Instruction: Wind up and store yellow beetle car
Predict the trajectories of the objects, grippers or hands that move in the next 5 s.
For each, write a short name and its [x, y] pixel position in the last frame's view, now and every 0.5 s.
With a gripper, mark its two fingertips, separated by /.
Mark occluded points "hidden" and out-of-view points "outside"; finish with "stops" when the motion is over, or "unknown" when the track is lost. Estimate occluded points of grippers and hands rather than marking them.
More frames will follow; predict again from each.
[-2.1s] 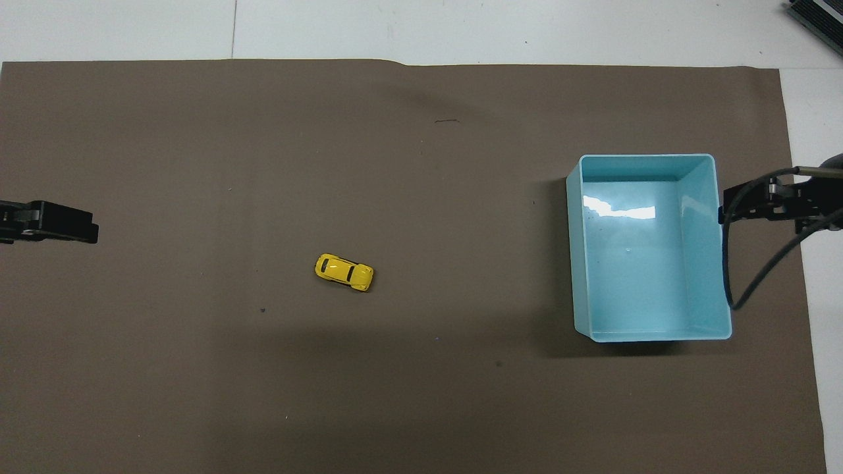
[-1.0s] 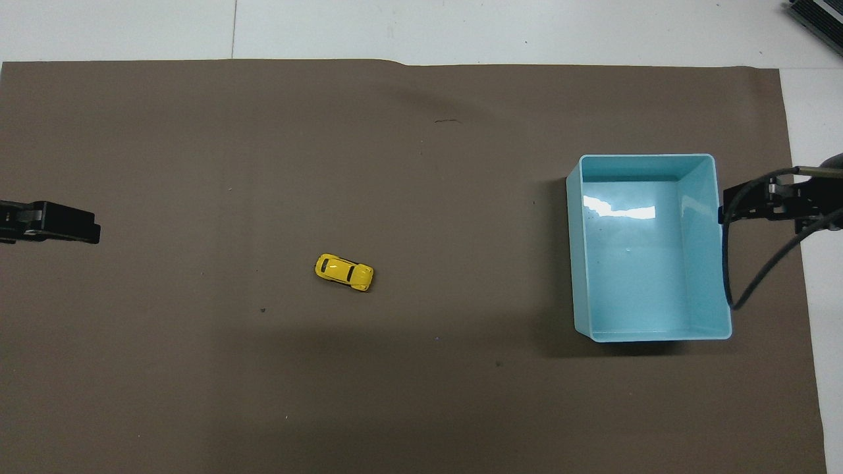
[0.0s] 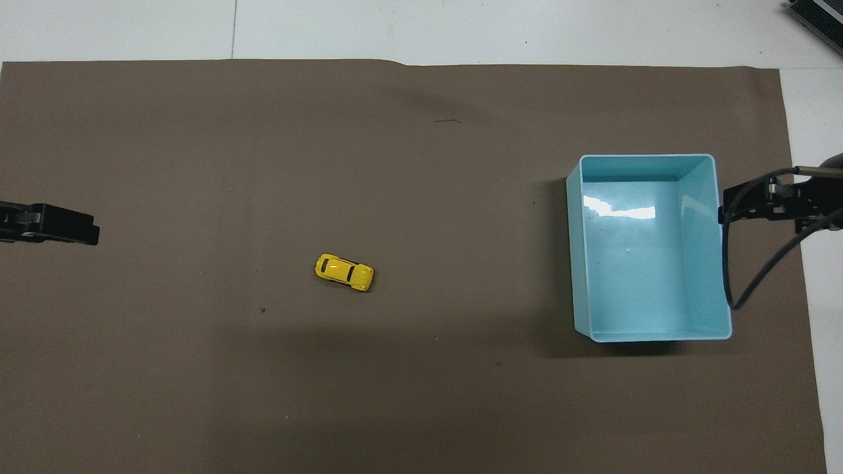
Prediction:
robot's left gripper: [89, 234]/[9, 233] [89, 234]/[9, 233] [88, 234]/[9, 233] [98, 230]/[19, 244] [128, 229]/[59, 264] [143, 213]/[100, 271] [198, 210]/[176, 271] [269, 232]/[257, 289] [338, 245]/[332, 294] [347, 250]/[343, 296] [350, 246]/[347, 289]

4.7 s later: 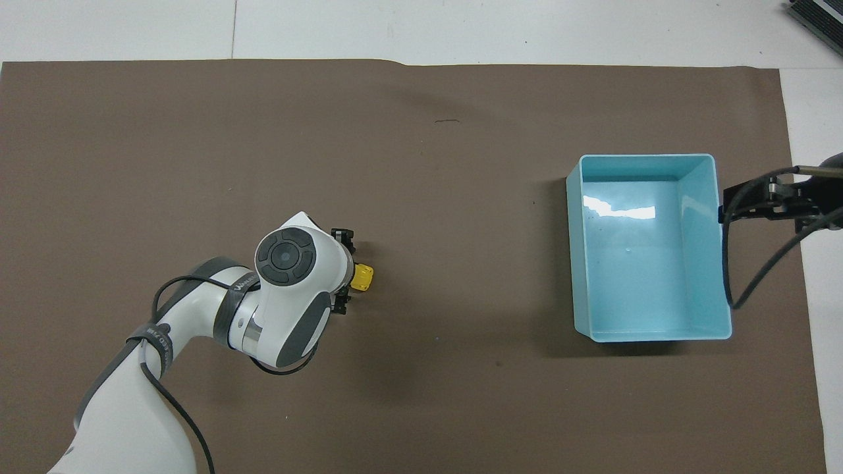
yellow beetle toy car: [344, 273] [344, 273] [337, 263] [330, 255] [312, 255] [265, 260] [253, 261] [316, 254] [463, 232] [530, 220] [528, 220]
robot's left gripper: [349, 249]/[346, 294] [350, 245]/[346, 287] [349, 256]/[347, 277] [330, 241]/[335, 262] [315, 242]/[320, 263] [260, 247]/[263, 268] [250, 248]/[253, 273] [254, 227]/[258, 273] [258, 218]/[262, 265] [250, 195]/[256, 244] [252, 173]/[238, 225]

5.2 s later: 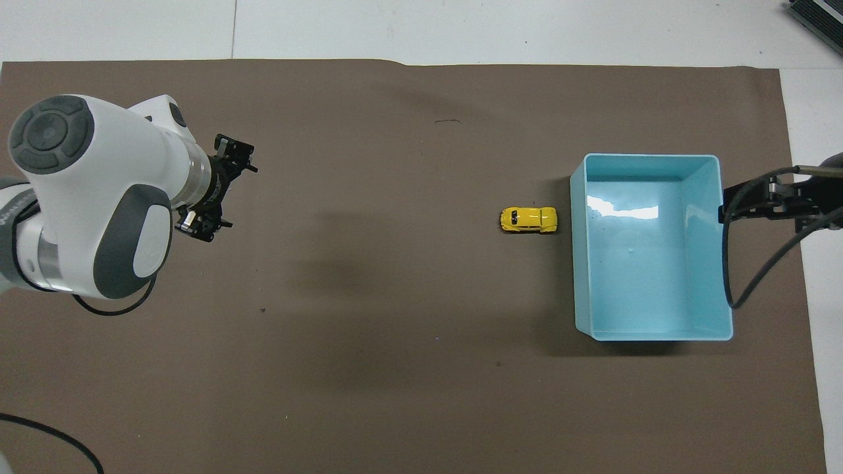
robot's left gripper: [248, 168]/[226, 219] [221, 164]/[176, 203] [177, 184]/[116, 194] [134, 203]/[64, 207] [90, 233]/[9, 233] stops
robot's right gripper: [797, 224]/[725, 215] [798, 224]/[725, 215] [791, 215]/[720, 206] [750, 207]/[682, 194] [687, 208]/[624, 183] [645, 223]/[597, 178] [588, 231]/[564, 177] [552, 228]/[543, 177] [535, 234]/[532, 188] [531, 234]/[529, 205] [529, 228]/[527, 207]

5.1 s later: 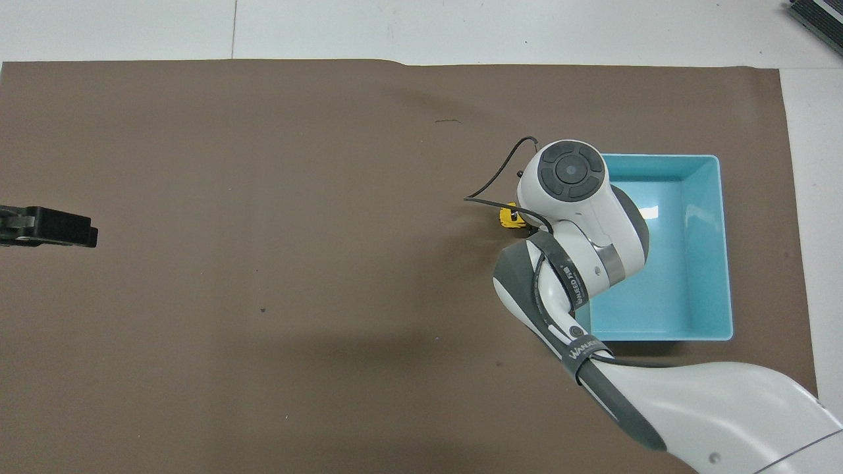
yellow beetle toy car: [529, 216] [540, 215] [575, 215] [614, 221] [651, 233] [662, 248] [654, 254] [637, 263] stops
robot's right gripper: [531, 224]/[530, 202] [544, 226]/[539, 202] [581, 226]/[569, 202] [623, 226]/[604, 206] [666, 233]/[641, 220] [673, 249]/[648, 242] [666, 252]/[643, 250] [643, 262]/[620, 261] [672, 252]/[625, 251] [734, 240]/[678, 232] [782, 235]/[716, 224]

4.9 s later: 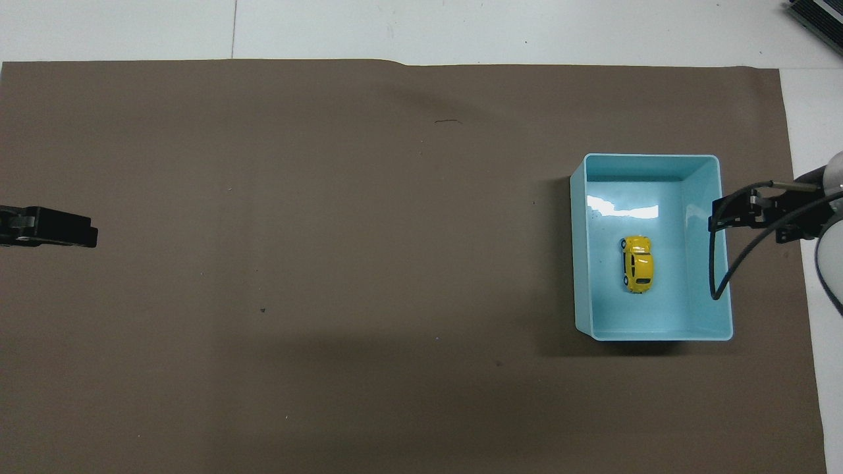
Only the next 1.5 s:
robot's right gripper: [775, 234]/[712, 224] [797, 242]/[727, 230] [833, 242]/[756, 230] [831, 242]/[754, 231]

